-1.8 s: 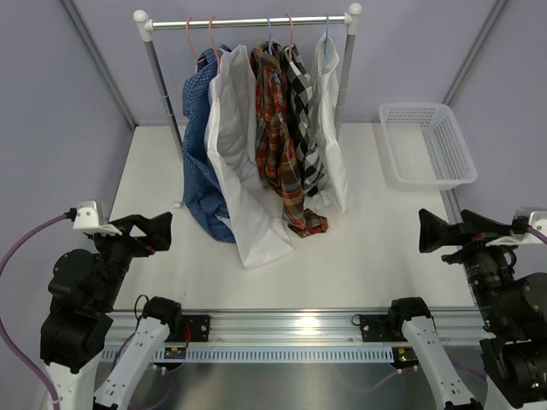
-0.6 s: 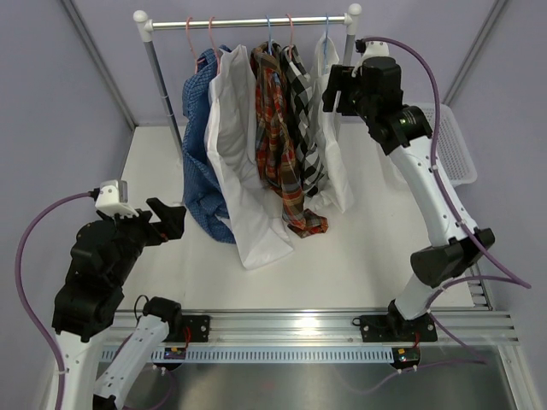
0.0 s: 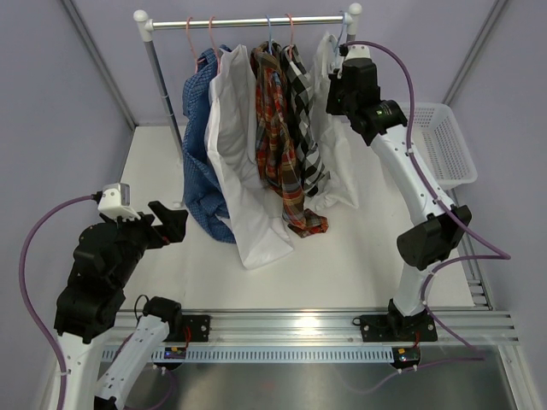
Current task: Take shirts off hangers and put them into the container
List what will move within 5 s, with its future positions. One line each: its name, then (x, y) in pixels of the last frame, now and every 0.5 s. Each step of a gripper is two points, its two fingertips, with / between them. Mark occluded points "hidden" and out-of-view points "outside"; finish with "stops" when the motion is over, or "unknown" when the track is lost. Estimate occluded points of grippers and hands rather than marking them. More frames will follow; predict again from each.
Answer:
white collared shirt: (333, 128) (356, 130) (379, 132) (403, 163) (357, 216) (351, 233) (357, 237) (363, 242) (361, 240) (359, 236) (359, 235)
light blue wire hanger: (336, 65) (386, 65) (436, 64) (476, 95) (360, 167) (336, 187) (340, 191) (343, 195) (344, 189) (344, 182) (341, 181)
black and white checkered shirt: (303, 122) (303, 128) (303, 134) (303, 136) (304, 131) stops
robot's left gripper: (155, 215)/(186, 210) (155, 215)/(186, 210) (157, 198)/(190, 195) (166, 167)/(199, 168) (223, 155)/(251, 168) (314, 153)/(341, 167) (341, 154)/(362, 166) (353, 156)/(353, 156) (347, 139)/(348, 139) (346, 139)/(347, 139) (334, 139)/(334, 139)
robot's right gripper: (330, 99)/(330, 99) (343, 88)/(343, 88) (394, 142)/(394, 142) (436, 156)/(436, 156) (350, 223)/(350, 223) (349, 222)/(349, 222) (350, 221)/(350, 221) (349, 222)/(362, 213) (371, 203)/(398, 197) (346, 196)/(365, 200) (353, 192)/(353, 192)

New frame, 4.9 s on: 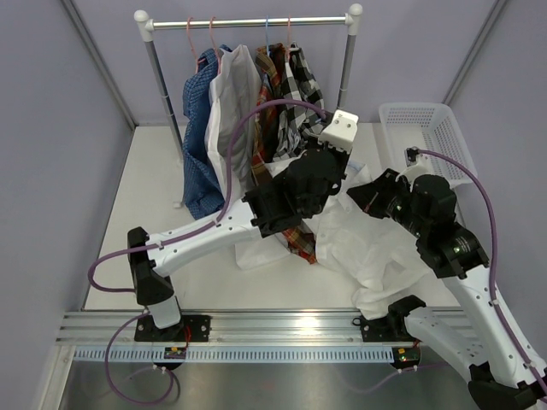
white collared shirt: (359, 236) (357, 231) (355, 230) (351, 229) (346, 227) (341, 224) (340, 224) (341, 228) (341, 232) stops
light blue wire hanger: (342, 181) (333, 180) (327, 180) (320, 179) (317, 172) (315, 164) (317, 165) (318, 168) (316, 174) (315, 175) (313, 177)
black and white checkered shirt: (303, 130) (302, 126) (302, 125) (300, 125) (297, 125) stops
robot's left gripper: (338, 139)/(338, 139) (304, 140)/(305, 140) (295, 147)/(295, 147) (286, 148)/(286, 148) (275, 153)/(276, 153) (292, 131)/(293, 131) (295, 134)/(295, 134) (295, 136)/(295, 136) (290, 147)/(291, 147) stops
robot's right gripper: (350, 190)/(350, 190) (386, 199)/(386, 199) (391, 205)/(391, 205) (386, 201)/(386, 201) (372, 210)/(376, 211) (364, 198)/(383, 200) (354, 177)/(375, 179) (363, 181)/(366, 181) (382, 184)/(382, 184) (386, 175)/(386, 175) (380, 185)/(380, 185)

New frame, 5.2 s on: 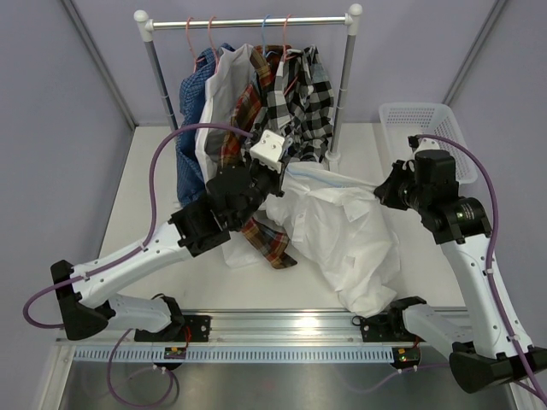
white collared shirt: (336, 232) (336, 228) (336, 224) (336, 225) (333, 229) (331, 231) (329, 233) (328, 235) stops
light blue wire hanger: (311, 179) (313, 173) (314, 167) (315, 168) (313, 175) (311, 178) (314, 180) (321, 181) (328, 182) (331, 188) (345, 196)
robot's left gripper: (286, 155)/(286, 155) (281, 148)/(281, 148) (281, 136)/(282, 136) (285, 132)/(286, 133) (281, 153)/(282, 153) (279, 157)/(279, 158) (281, 155)/(282, 155) (295, 139)/(296, 139) (311, 159)/(311, 159) (316, 155)/(317, 156) (298, 147)/(327, 165)
robot's right gripper: (379, 191)/(379, 191) (381, 194)/(381, 194) (381, 189)/(381, 189) (378, 191)/(378, 191) (384, 189)/(384, 189) (388, 180)/(388, 180) (375, 206)/(385, 207) (397, 208)/(427, 204) (363, 185)/(387, 177) (345, 201)/(353, 197) (356, 213)/(356, 213)

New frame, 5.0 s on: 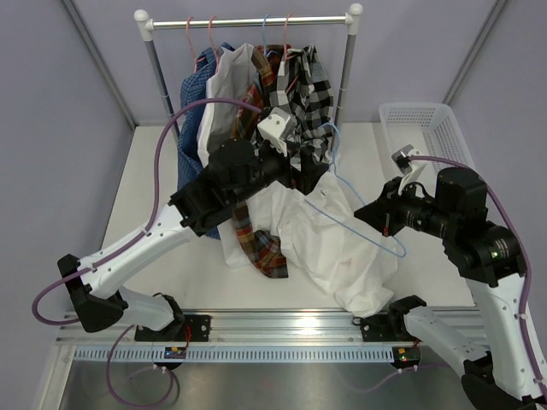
white collared shirt: (325, 237) (323, 239) (324, 239) (324, 239) (323, 238) (323, 238) (323, 238) (326, 240) (329, 242) (382, 189) (452, 117)
light blue wire hanger: (346, 196) (367, 212) (375, 175) (363, 112) (344, 69) (339, 73) (334, 77) (336, 79) (337, 81) (337, 79) (343, 76)
robot's left gripper: (298, 147)/(327, 165) (255, 146)/(288, 156) (247, 161)/(280, 169) (218, 174)/(252, 182) (200, 194)/(234, 200) (197, 196)/(231, 202) (202, 194)/(236, 199) (202, 194)/(236, 199) (196, 198)/(230, 203) stops
robot's right gripper: (356, 213)/(356, 213) (381, 234)/(381, 234) (409, 219)/(409, 219) (368, 129)/(368, 129) (345, 83)/(345, 83) (331, 107)/(339, 107) (328, 171)/(357, 171) (291, 214)/(317, 217) (319, 223)/(319, 223) (401, 139)/(401, 139) (507, 2)/(507, 2)

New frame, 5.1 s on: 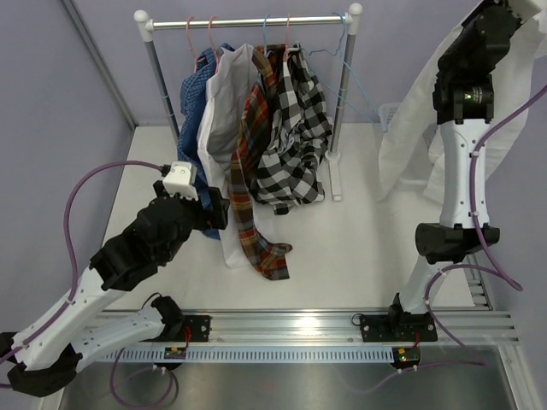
white collared shirt: (462, 107) (432, 126) (409, 149) (413, 152) (416, 154) (417, 155) (429, 149) (430, 147) (422, 149) stops
light blue wire hanger: (344, 75) (329, 77) (324, 80) (324, 79) (329, 79) (334, 79) (335, 78) (335, 77) (333, 77) stops
robot's right gripper: outside (473, 59)/(473, 59) (425, 133)/(439, 147) (376, 130)/(399, 145) (368, 161)/(383, 175) (372, 169)/(377, 174) (405, 115)/(405, 115) (476, 108)/(476, 108) (420, 163)/(428, 172) (457, 149)/(468, 173) (439, 193)/(442, 219)

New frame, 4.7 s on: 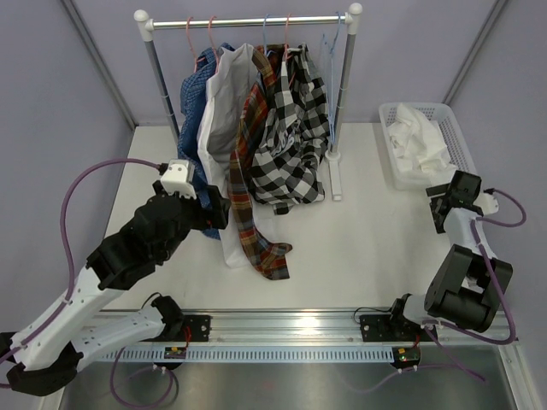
robot's left gripper: (195, 197)/(229, 201) (195, 203)/(228, 206) (196, 204)/(229, 207) (195, 203)/(229, 207) (199, 203)/(232, 207) (199, 202)/(233, 205) (200, 197)/(234, 200) (224, 157)/(259, 165) (260, 104)/(286, 109) (266, 112)/(287, 117) (258, 103)/(282, 109)
robot's right gripper: (433, 196)/(439, 221) (444, 189)/(445, 215) (445, 189)/(445, 206) (450, 192)/(450, 192) (471, 110)/(471, 110) (423, 136)/(423, 136) (418, 143)/(428, 155) (438, 99)/(466, 119) (418, 142)/(446, 157) (405, 152)/(432, 165) (403, 154)/(430, 167)

